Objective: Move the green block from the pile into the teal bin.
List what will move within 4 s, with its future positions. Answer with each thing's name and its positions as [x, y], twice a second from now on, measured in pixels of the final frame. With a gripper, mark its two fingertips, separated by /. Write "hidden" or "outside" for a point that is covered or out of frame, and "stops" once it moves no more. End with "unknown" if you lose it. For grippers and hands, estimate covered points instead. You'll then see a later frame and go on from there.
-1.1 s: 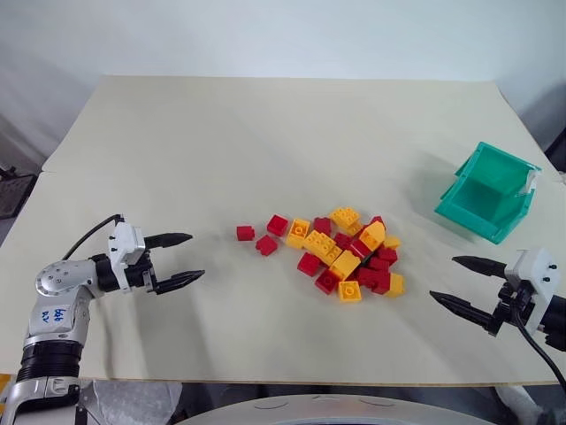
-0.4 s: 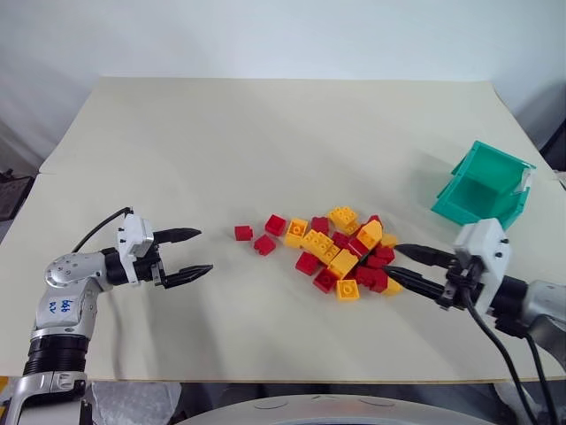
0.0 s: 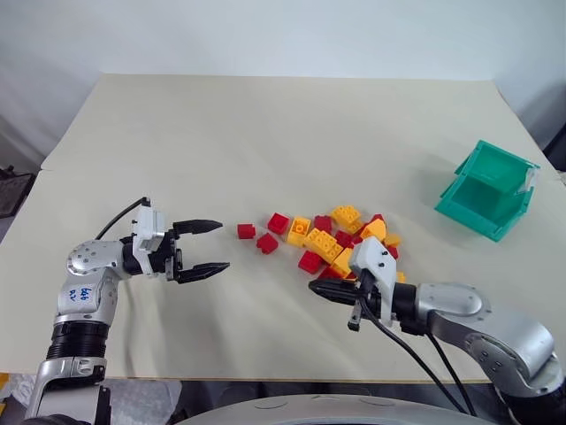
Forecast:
green block: hidden [393, 212] [405, 205] [401, 204] [401, 204] [402, 203] [401, 195] [437, 165] [524, 166]
long yellow block: [323, 245] [330, 232] [330, 232] [326, 231] [326, 231] [325, 231] stops
square yellow block: [345, 262] [386, 226] stops
rounded yellow block: [374, 232] [405, 215] [440, 242] [437, 240] [437, 240] hidden hidden [432, 236] [433, 236]
curved red block: [376, 223] [401, 196] [404, 184] [400, 183] [400, 182] [399, 182] [395, 181] stops
sloped red block: [360, 244] [376, 206] [376, 206] [372, 205] [372, 204] [371, 204] [367, 203] stops
left gripper: [223, 225]/[230, 264] [227, 220]/[236, 259] [232, 215]/[241, 254] [235, 214]/[244, 254] [236, 217]/[245, 256] [237, 216]/[247, 256] [239, 213]/[250, 253] [255, 202]/[266, 242] [324, 166]/[335, 207]
right gripper: [310, 282]/[309, 286] [368, 232]/[366, 236] [422, 214]/[420, 218] [467, 219]/[440, 238] [445, 205]/[411, 220] [412, 198]/[386, 205] [411, 192]/[391, 197] [446, 165]/[426, 170] [533, 166]/[509, 169]

